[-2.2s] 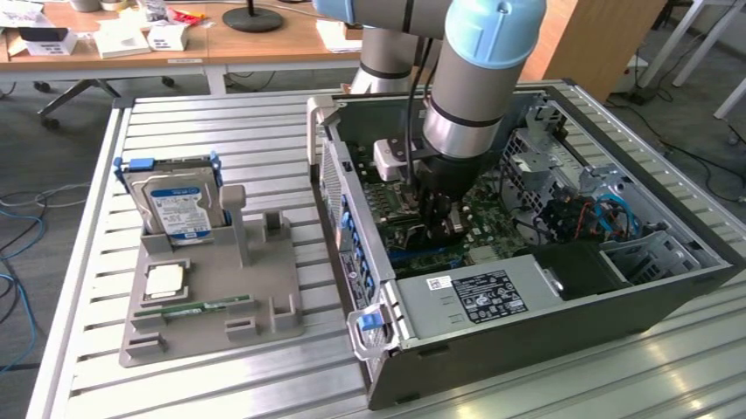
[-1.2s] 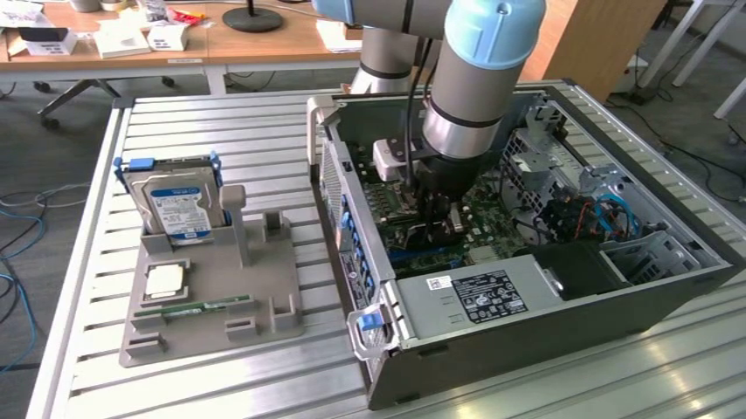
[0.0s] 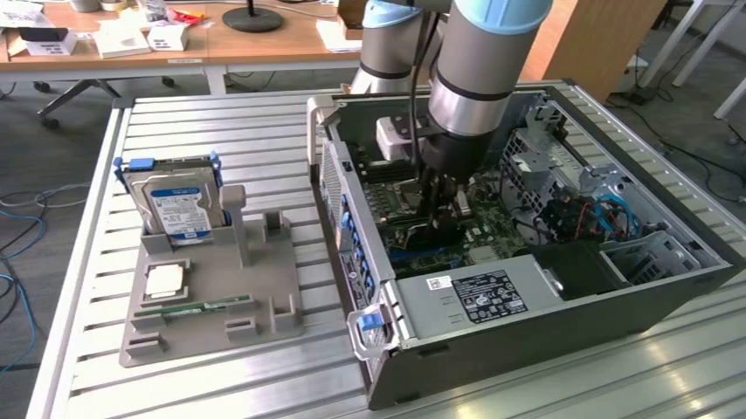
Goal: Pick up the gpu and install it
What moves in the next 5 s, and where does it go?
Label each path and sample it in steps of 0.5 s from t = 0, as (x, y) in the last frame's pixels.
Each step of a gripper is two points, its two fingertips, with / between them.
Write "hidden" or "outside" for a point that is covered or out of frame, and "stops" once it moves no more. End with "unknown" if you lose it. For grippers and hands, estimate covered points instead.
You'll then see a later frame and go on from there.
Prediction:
gripper: (425, 217)/(432, 234) (427, 209)/(435, 226) (429, 203)/(437, 220) (430, 200)/(438, 217) stops

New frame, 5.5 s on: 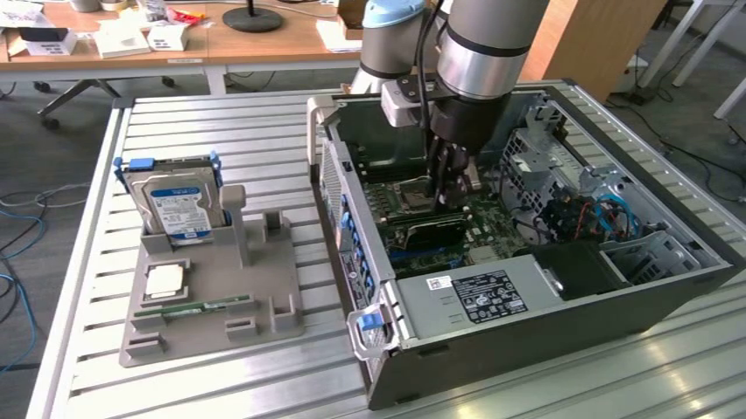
gripper: (432, 195)/(440, 212) (434, 200)/(437, 207) (436, 203)/(436, 204) (436, 203)/(436, 204) (433, 204)/(434, 205) (431, 205)/(431, 205) (430, 205)/(430, 205) (429, 206)/(430, 207) stops

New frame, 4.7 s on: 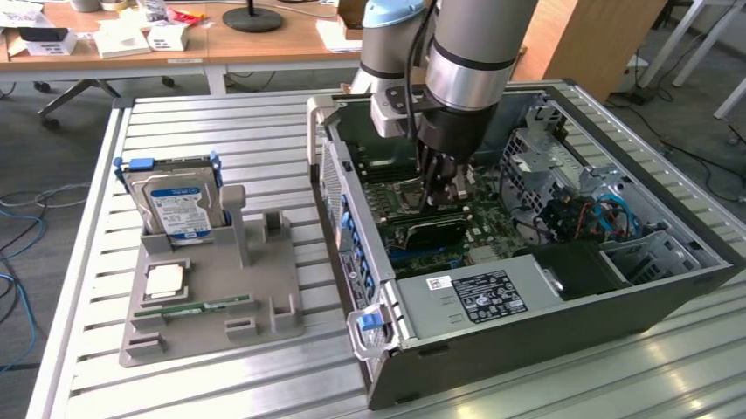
gripper: (427, 210)/(427, 210) (426, 209)/(426, 209) (425, 210)/(425, 210) (424, 214)/(424, 214) (423, 214)/(424, 214) (421, 215)/(422, 216) (420, 219)/(420, 219) stops

